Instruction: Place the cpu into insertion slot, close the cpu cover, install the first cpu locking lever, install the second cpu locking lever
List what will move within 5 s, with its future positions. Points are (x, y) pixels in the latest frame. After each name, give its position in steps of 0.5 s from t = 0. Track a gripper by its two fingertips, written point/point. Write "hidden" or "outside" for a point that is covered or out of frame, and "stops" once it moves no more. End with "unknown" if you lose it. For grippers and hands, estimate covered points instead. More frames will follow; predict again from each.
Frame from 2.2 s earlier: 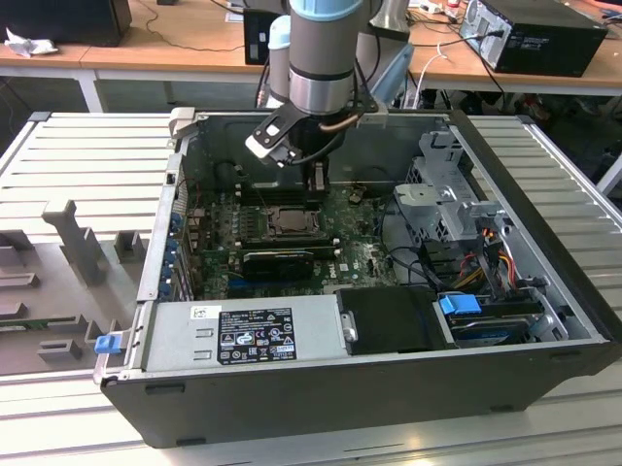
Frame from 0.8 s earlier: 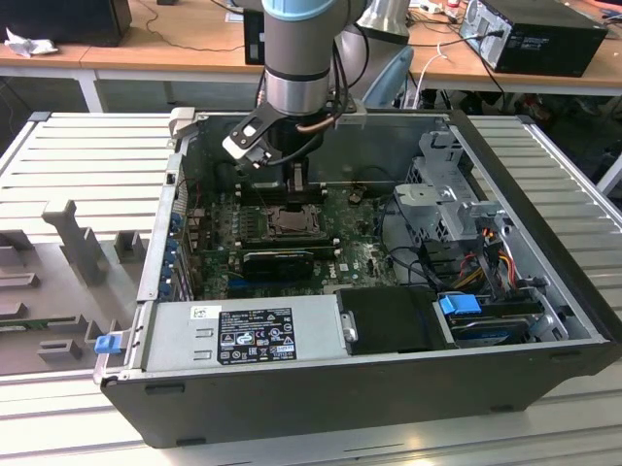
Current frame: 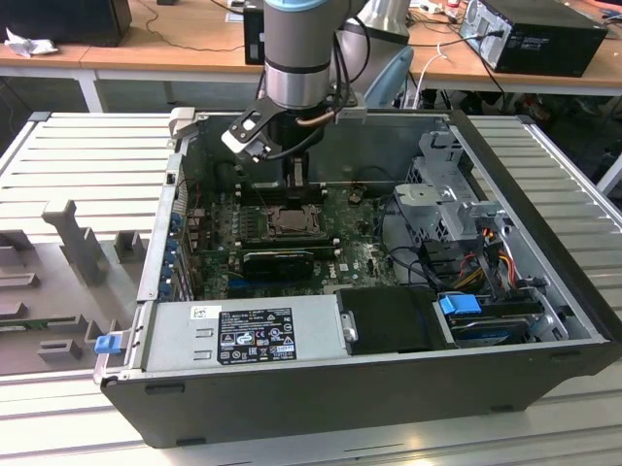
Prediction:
gripper: (293, 217)/(293, 217) (294, 204)/(294, 204) (294, 199)/(294, 199) stops

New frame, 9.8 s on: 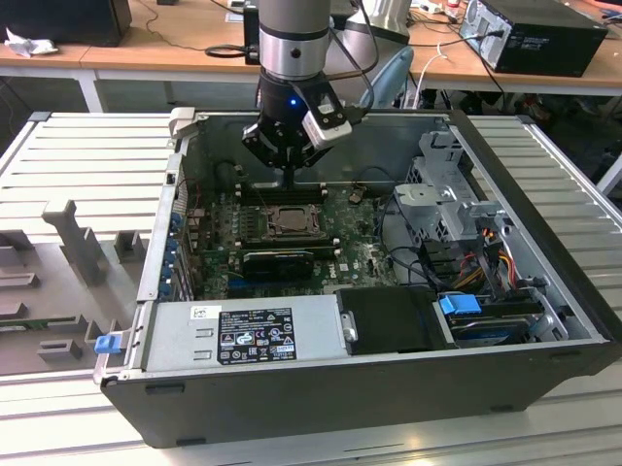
gripper: (287, 198)/(287, 198) (279, 199)/(278, 199) (271, 201)/(271, 201) (266, 201)/(266, 201) (260, 201)/(259, 201) (258, 201)/(258, 201) (257, 201)/(256, 201) (255, 201)/(254, 201) (252, 201)/(251, 201) (248, 202)/(248, 202) (245, 202)/(245, 202)

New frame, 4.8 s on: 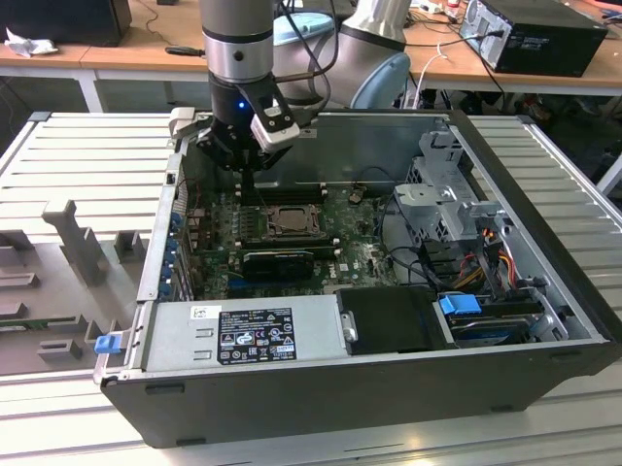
metal cpu locking lever: (259, 193) (259, 193) (259, 193) (259, 193) (259, 193) (259, 193) (260, 193) (268, 194) (284, 197) stops
gripper: (246, 202)/(246, 202) (243, 202)/(243, 202) (243, 201)/(242, 201) (240, 199)/(240, 199) (239, 195)/(239, 195) (242, 194)/(242, 194) (245, 194)/(245, 194) (256, 194)/(256, 194) (268, 194)/(267, 194) (281, 193)/(280, 193) (286, 189)/(286, 189)

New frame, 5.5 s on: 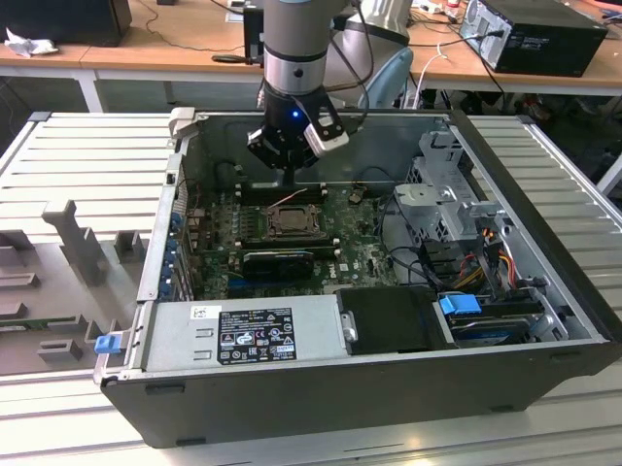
gripper: (287, 195)/(287, 195) (291, 198)/(290, 198) (295, 201)/(294, 201) (297, 204)/(297, 204) (299, 206)/(298, 207) (299, 209)/(299, 209) (300, 212)/(299, 212) (301, 216)/(300, 216) (301, 214)/(301, 214) (302, 206)/(301, 206) (302, 206)/(302, 206)

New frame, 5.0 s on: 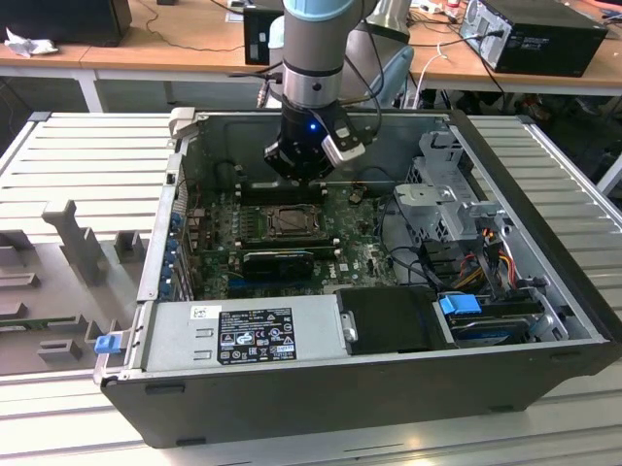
gripper: (302, 206)/(302, 206) (302, 207)/(302, 207) (302, 208)/(302, 208) (302, 209)/(302, 209) (303, 202)/(303, 202) (304, 203)/(303, 203) (304, 207)/(304, 207) (306, 214)/(305, 214) (307, 219)/(306, 219) (308, 224)/(307, 224) (309, 232)/(309, 232)

